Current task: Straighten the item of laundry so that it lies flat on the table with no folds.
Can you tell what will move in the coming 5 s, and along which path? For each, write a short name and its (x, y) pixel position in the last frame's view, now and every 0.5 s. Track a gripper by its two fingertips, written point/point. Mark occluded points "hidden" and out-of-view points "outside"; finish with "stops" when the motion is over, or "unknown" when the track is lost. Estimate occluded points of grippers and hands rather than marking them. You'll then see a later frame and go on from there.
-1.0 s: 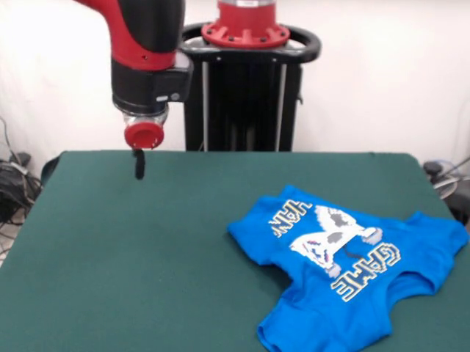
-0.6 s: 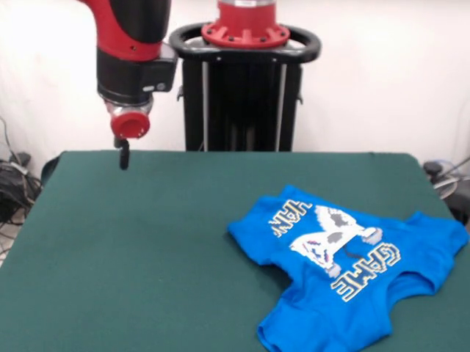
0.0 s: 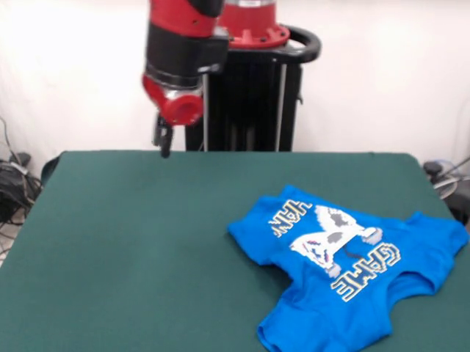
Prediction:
gripper: (165, 153)/(161, 148) (248, 152)/(248, 152) (281, 189)/(281, 189) (258, 221)/(258, 221) (247, 226)/(247, 226) (240, 227)/(240, 227) (247, 218)/(247, 218) (262, 208)/(262, 208) (271, 207)/(271, 207) (268, 226)/(268, 226) (280, 236)/(280, 236)

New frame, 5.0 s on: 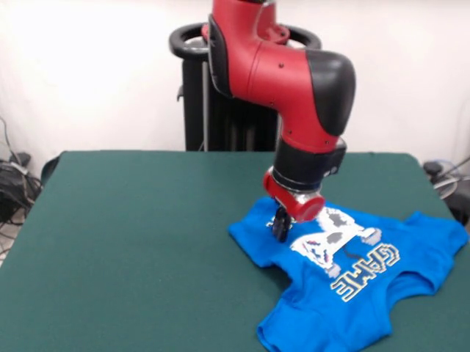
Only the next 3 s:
blue printed T-shirt: (343, 264) (341, 264) (338, 264) (335, 263) (333, 263) stops
gripper: (280, 236)/(280, 236) (272, 242)/(272, 242) (252, 247)/(252, 247) (233, 251)/(233, 251) (209, 256)/(209, 256) (178, 261)/(178, 261) (164, 262)/(164, 262)

